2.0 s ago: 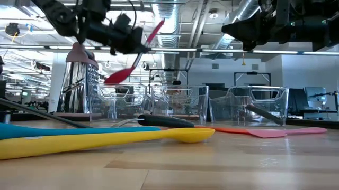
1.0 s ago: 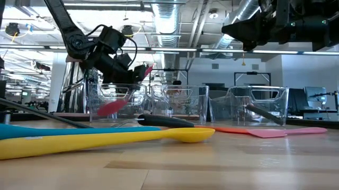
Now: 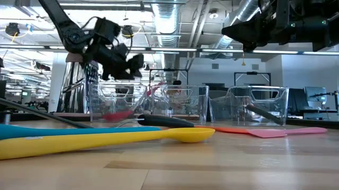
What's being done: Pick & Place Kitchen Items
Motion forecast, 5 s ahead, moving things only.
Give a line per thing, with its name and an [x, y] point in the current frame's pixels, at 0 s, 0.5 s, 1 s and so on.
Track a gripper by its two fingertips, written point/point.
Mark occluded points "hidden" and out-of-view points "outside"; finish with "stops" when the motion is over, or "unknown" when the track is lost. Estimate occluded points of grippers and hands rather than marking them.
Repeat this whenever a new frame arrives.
robot's left gripper: [135, 78]/[141, 76] [148, 24]/[149, 21] [139, 16]/[139, 14] [135, 17]/[135, 16] [135, 16]/[135, 16] [135, 16]/[135, 16] [134, 15]/[134, 14] [136, 11]/[136, 11] [147, 12]/[147, 12] [154, 38]/[154, 38] [162, 36]/[162, 36]

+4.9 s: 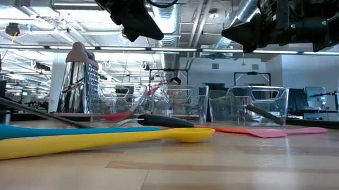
robot's left gripper: [162, 37]/[162, 37] [155, 44]/[155, 44] [136, 89]/[136, 89] [133, 92]/[133, 92] [136, 91]/[136, 91] [138, 94]/[141, 91] [139, 95]/[144, 89] [141, 94]/[147, 87] [143, 101]/[150, 94] [136, 127]/[142, 124] [134, 134]/[141, 131]

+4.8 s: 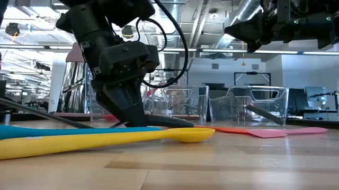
black spatula with metal neck: [103, 120] [103, 120] [105, 120] [106, 120] [109, 103] [113, 64] [124, 49] stops
robot's left gripper: [133, 138]/[139, 137] [135, 133]/[141, 131] [136, 133]/[141, 131] [138, 132]/[139, 132] [140, 114]/[141, 113] [148, 68]/[148, 66] [151, 51]/[151, 49] stops
robot's right gripper: [224, 31]/[224, 31] [224, 31]/[224, 31] [224, 31]/[224, 31] [224, 31]/[224, 31] [224, 31]/[224, 31] [224, 31]/[224, 31] [224, 31]/[224, 31] [224, 29]/[224, 29] [209, 32]/[209, 32] [192, 35]/[192, 35] [190, 37]/[190, 37]

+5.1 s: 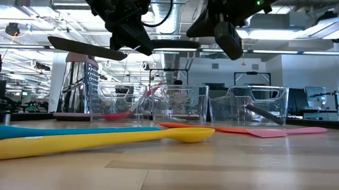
black spatula with metal neck: [126, 49] [126, 49] [124, 43] [125, 37] [128, 31] [133, 20] [136, 21] [138, 26] [147, 32] [188, 38] [216, 47]
robot's left gripper: [151, 52]/[152, 50] [151, 52]/[152, 50] [151, 48]/[152, 46] [155, 43]/[156, 41] [156, 41]/[157, 39] [161, 38]/[163, 31] [163, 30]/[165, 22] outside outside outside outside
robot's right gripper: [188, 35]/[188, 35] [186, 43]/[187, 32] [180, 49]/[181, 39] [174, 48]/[175, 41] [175, 51]/[176, 47] [175, 46]/[176, 43] [176, 46]/[177, 43] [179, 54]/[179, 50] [181, 52]/[182, 49] [216, 51]/[218, 49] [240, 61]/[243, 60]

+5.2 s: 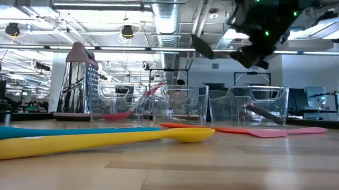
black spatula with metal neck: [223, 52] [225, 61] [231, 74] [233, 83] [234, 90] [237, 100] [237, 100] stops
robot's right gripper: [245, 66]/[248, 64] [244, 75]/[246, 74] [243, 81]/[245, 81] [250, 92]/[253, 92] [250, 92]/[253, 92] [247, 92]/[256, 93] [248, 82]/[253, 83] [247, 73]/[248, 74] [228, 39]/[228, 39] [231, 44]/[231, 44] [229, 60]/[229, 60]

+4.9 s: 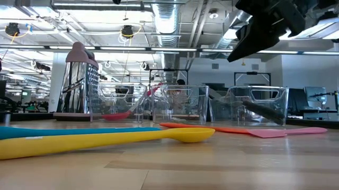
robot's left gripper: outside [162, 16]/[162, 15] [163, 16]/[163, 16] outside outside outside outside [143, 48]/[143, 48] [118, 95]/[118, 95] [102, 118]/[108, 113] [111, 117]/[120, 110]
robot's right gripper: [228, 60]/[228, 60] [229, 60]/[229, 60] [229, 60]/[229, 60] [229, 59]/[229, 60] [229, 59]/[229, 59] [229, 59]/[229, 59] [227, 61]/[227, 61] [224, 65]/[224, 65] [225, 66]/[225, 66] stops

